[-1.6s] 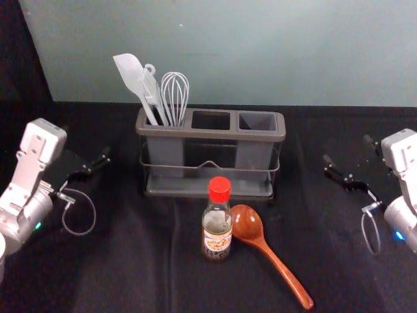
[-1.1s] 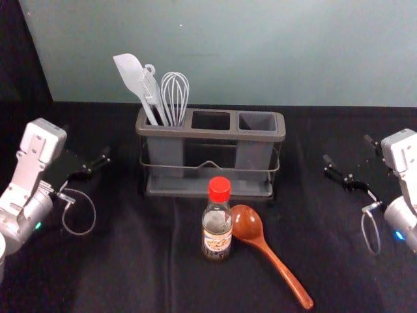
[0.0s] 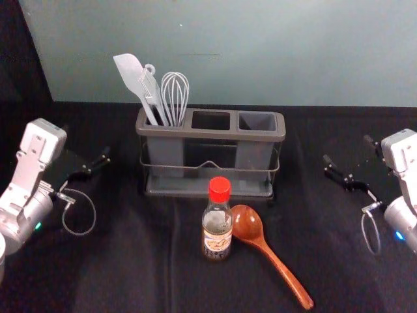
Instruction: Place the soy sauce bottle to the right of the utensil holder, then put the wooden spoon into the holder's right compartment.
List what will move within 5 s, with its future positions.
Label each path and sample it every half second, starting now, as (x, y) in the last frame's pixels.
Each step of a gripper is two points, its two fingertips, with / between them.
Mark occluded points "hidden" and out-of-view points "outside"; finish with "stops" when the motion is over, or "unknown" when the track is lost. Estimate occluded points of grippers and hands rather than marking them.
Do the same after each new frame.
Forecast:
robot's right gripper: (326, 160)/(364, 140) (330, 150)/(370, 129) (333, 155)/(375, 133) (312, 183)/(349, 156) (261, 209)/(288, 176) (222, 216)/(245, 179) (198, 212)/(220, 175) (191, 205)/(214, 170) (193, 201)/(211, 172) (198, 193)/(207, 180) (198, 191)/(207, 178)

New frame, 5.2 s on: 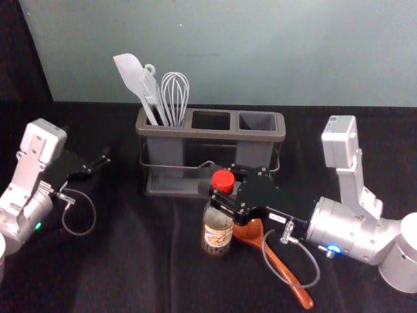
soy sauce bottle with red cap: (219, 215) (262, 215) (332, 207) (330, 187) (328, 166) (325, 159) (323, 158) (320, 157) stops
robot's right gripper: (201, 187)/(210, 173) (249, 184)/(260, 170) (321, 174)/(333, 163) (337, 147)/(349, 138) (318, 131)/(330, 123) (316, 125)/(327, 117) (314, 125)/(325, 117) (310, 125)/(322, 117) (309, 126)/(320, 118) (304, 129)/(325, 114) (300, 132)/(330, 112)

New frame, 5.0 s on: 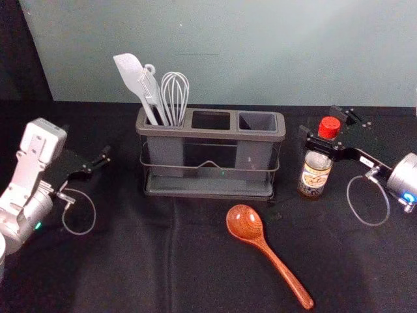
robot's right gripper: (300, 132)/(330, 112) (309, 115)/(343, 90) (307, 105)/(341, 74) (267, 138)/(298, 104) (219, 204)/(249, 174) (227, 236)/(258, 207) (235, 241)/(266, 214) (233, 240)/(262, 214) (227, 237)/(256, 211) (223, 238)/(251, 212) (223, 238)/(251, 211)

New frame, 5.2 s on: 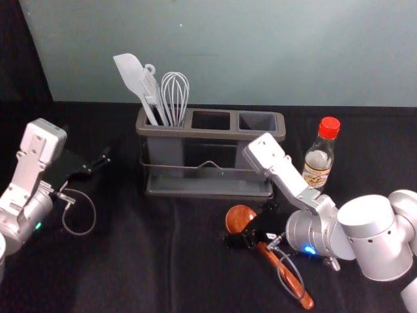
wooden spoon: (263, 248) (262, 248) (262, 248) (263, 245) (262, 225) (260, 185) (258, 141) (253, 95) (246, 63) (240, 53) (237, 51)
robot's right gripper: (223, 238)/(251, 212) (225, 236)/(249, 214) (225, 236)/(249, 214) (225, 231)/(249, 208) (222, 213)/(247, 187) (216, 178)/(244, 147) (218, 126)/(251, 95) (212, 70)/(249, 36) (215, 34)/(253, 6) (206, 26)/(240, 1) (203, 31)/(236, 7)

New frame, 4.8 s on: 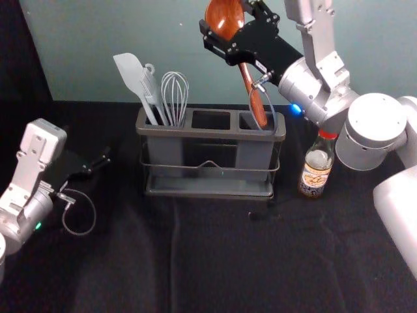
wooden spoon: (237, 48) (237, 55) (238, 68) (248, 82) (249, 100) (250, 113) (251, 120) (250, 124) stops
robot's right gripper: (203, 27)/(236, 3) (203, 35)/(235, 12) (206, 48)/(238, 25) (220, 61)/(253, 37) (225, 81)/(257, 58) (230, 94)/(261, 73) (231, 97)/(262, 76) (228, 99)/(265, 74) (229, 96)/(266, 70) (233, 93)/(274, 66) (246, 118)/(288, 87)

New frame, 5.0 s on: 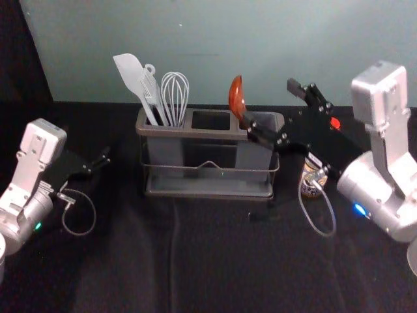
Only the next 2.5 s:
robot's right gripper: (246, 118)/(288, 87) (265, 150)/(310, 121) (285, 180)/(331, 158) (283, 199)/(327, 181) (280, 204)/(322, 187) (279, 204)/(322, 186)

